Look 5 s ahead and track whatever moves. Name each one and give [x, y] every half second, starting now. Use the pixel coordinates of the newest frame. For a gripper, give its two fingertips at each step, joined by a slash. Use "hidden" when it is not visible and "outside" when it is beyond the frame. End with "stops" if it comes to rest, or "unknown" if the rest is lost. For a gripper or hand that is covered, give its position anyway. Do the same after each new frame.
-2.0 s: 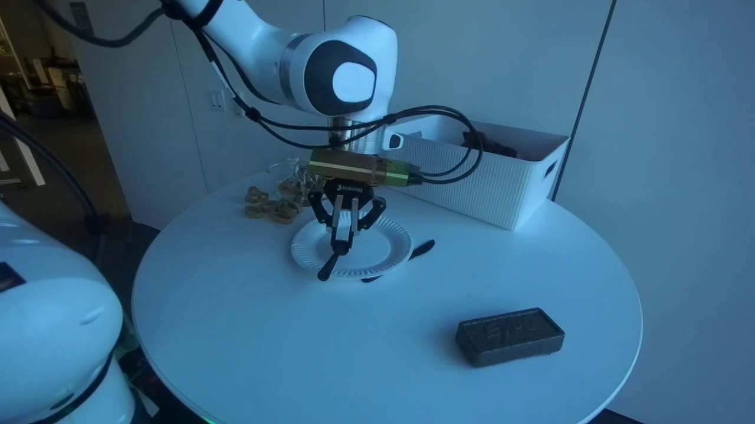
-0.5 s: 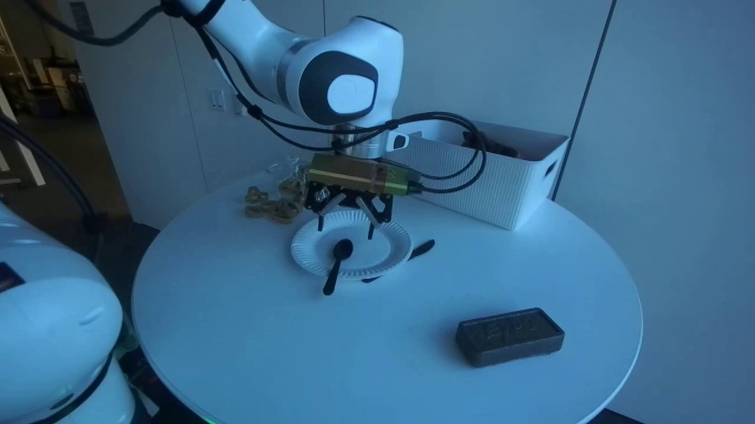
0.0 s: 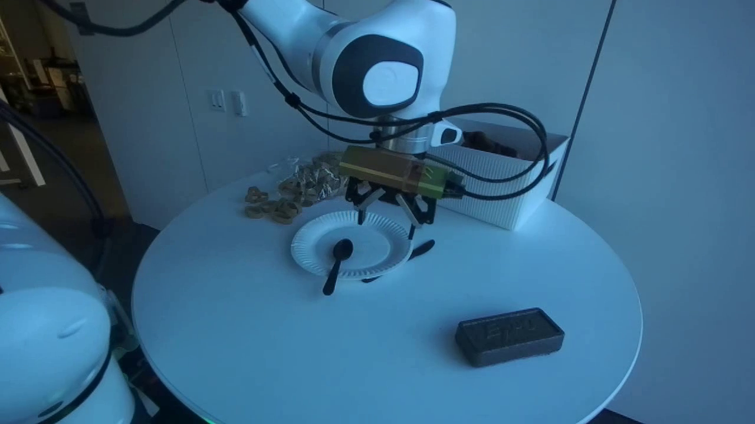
black plastic spoon: [337, 264] [335, 263] [334, 263] [333, 262] [327, 260] [320, 257] [309, 251] [298, 245] [298, 233] [313, 227] [320, 235]
white paper plate: [352, 245] [349, 244] [349, 244] [348, 243] [342, 242] [336, 240] [326, 236] [316, 233] [319, 222] [330, 220] [329, 229]
gripper: [410, 238]/[364, 225] [386, 258]/[346, 231] [409, 251]/[367, 227] [424, 265]/[382, 240] [402, 268]/[374, 247] [386, 263]/[381, 259] [368, 256]/[366, 253] [350, 252]/[348, 249] [362, 225]/[361, 222] [380, 215]/[377, 207] [388, 234]/[376, 202]

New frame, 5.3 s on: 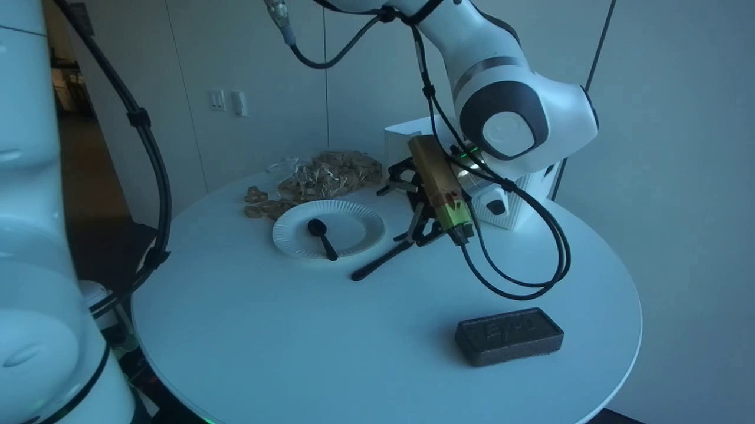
black plastic spoon: [322, 237] [322, 237] [322, 237] [319, 235] [309, 231] [311, 229] [314, 226] [318, 220] [326, 205] hidden hidden
white paper plate: [329, 230] [329, 230] [329, 230] [326, 228] [319, 225] [322, 223] [325, 221] [329, 216] [337, 205] [345, 197] [348, 185]
black plastic knife: [385, 258] [378, 256] [370, 254] [355, 254] [343, 249] stops
gripper: [395, 242]/[379, 200] [391, 256]/[376, 213] [368, 259]/[354, 216] [353, 259]/[343, 226] [339, 253]/[336, 246] [337, 251]/[336, 247] [345, 244]/[344, 241] [357, 227]/[356, 224] [369, 212]/[368, 209] [379, 198]/[378, 195] [379, 186]/[378, 183]

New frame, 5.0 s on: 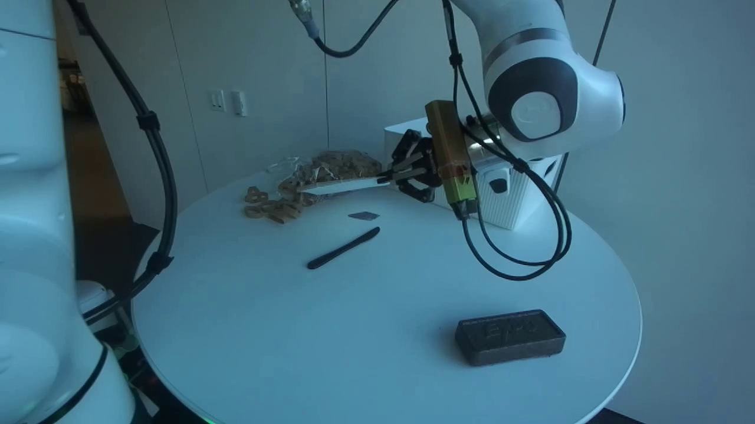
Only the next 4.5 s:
black plastic spoon: hidden hidden [355, 140] [363, 118] [395, 115] [424, 119] [438, 128] hidden hidden hidden
white paper plate: [348, 185] [357, 166] [366, 144] [379, 120] [411, 117] [441, 120] [458, 132] [466, 136] stops
gripper: [379, 186]/[378, 183] [387, 167]/[386, 164] [397, 144]/[396, 141] [402, 122]/[401, 120] [426, 116]/[426, 114] [461, 120]/[460, 117] [478, 134]/[477, 129] [479, 131]/[471, 104] [465, 131]/[439, 101] [442, 161]/[400, 138]

